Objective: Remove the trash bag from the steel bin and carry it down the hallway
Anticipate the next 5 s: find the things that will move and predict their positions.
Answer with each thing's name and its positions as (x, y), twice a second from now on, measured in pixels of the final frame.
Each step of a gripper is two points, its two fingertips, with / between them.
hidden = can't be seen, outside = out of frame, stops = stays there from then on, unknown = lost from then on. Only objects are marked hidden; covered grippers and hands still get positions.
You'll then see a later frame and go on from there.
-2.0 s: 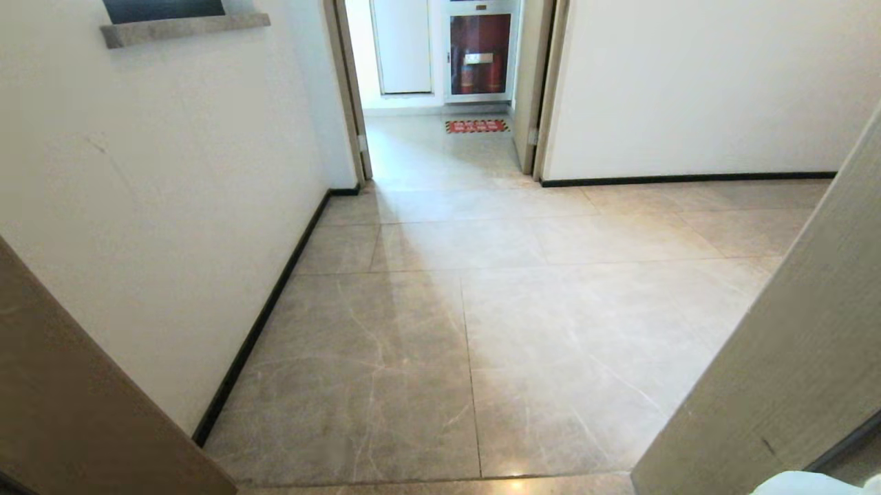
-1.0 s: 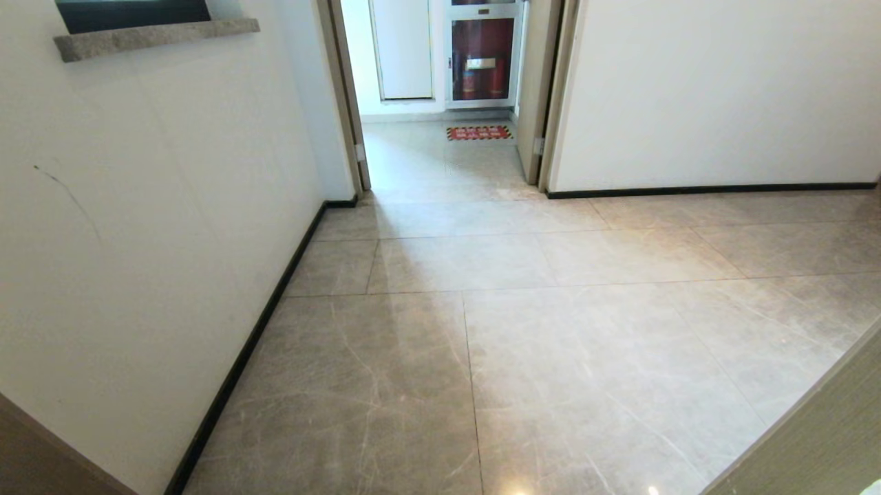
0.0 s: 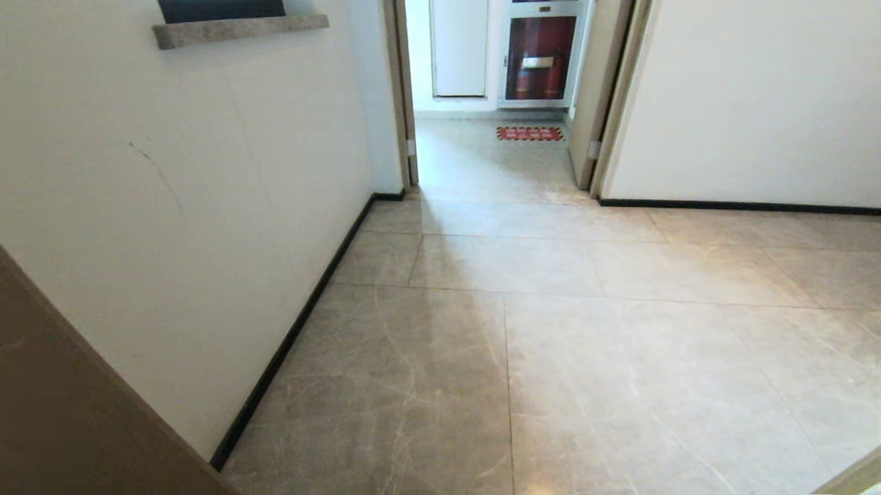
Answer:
white plastic trash bag with green print: hidden (800, 491) (826, 494) (830, 494) (834, 494) (840, 493) (846, 493) (849, 492) (842, 493) (834, 494) (826, 492)

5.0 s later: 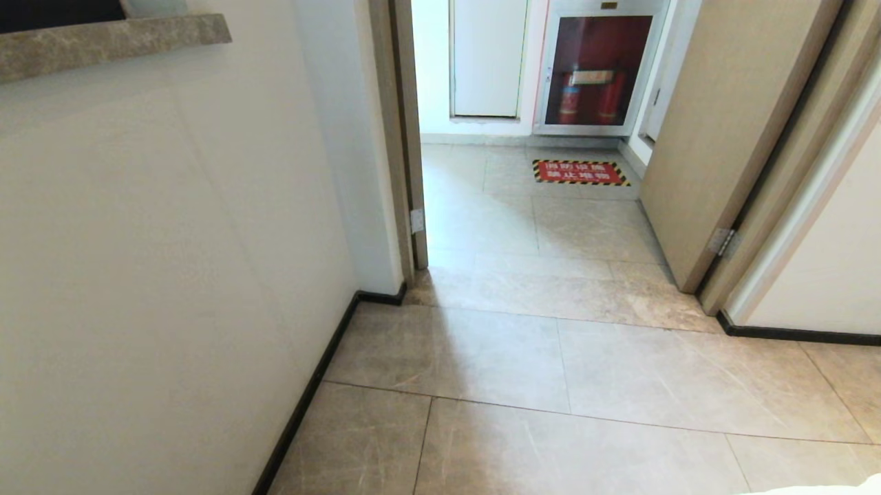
white plastic trash bag with green print: (826, 492) (823, 491) (827, 492) (833, 492) (835, 492) (837, 493) (830, 494) (822, 494) (825, 492) (815, 490) (794, 488)

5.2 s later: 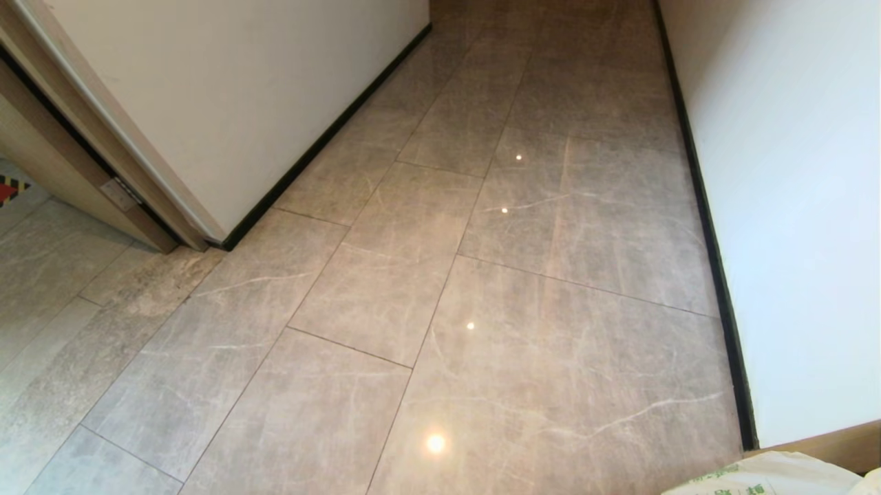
white plastic trash bag with green print: (785, 487) (772, 483) (765, 479) (769, 476) (751, 467) (724, 436) (723, 416) (733, 403) (739, 403) stops
right gripper: outside outside outside outside outside (768, 440)/(765, 432) (774, 430)/(771, 421) (783, 414)/(780, 406) (794, 424)/(782, 401) (811, 445)/(795, 412) outside

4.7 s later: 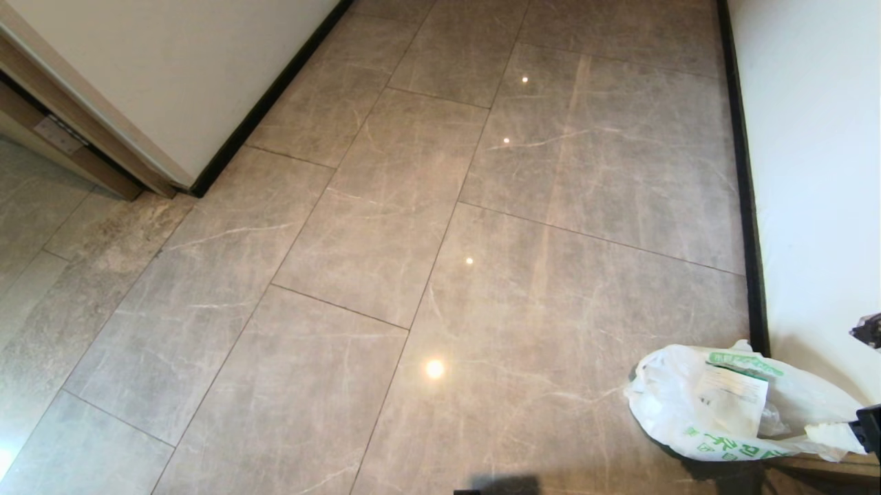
white plastic trash bag with green print: (739, 404) (743, 404) (743, 404) (743, 404) (743, 404) (739, 410) (730, 421) (720, 434) (713, 447) (709, 461) (708, 470)

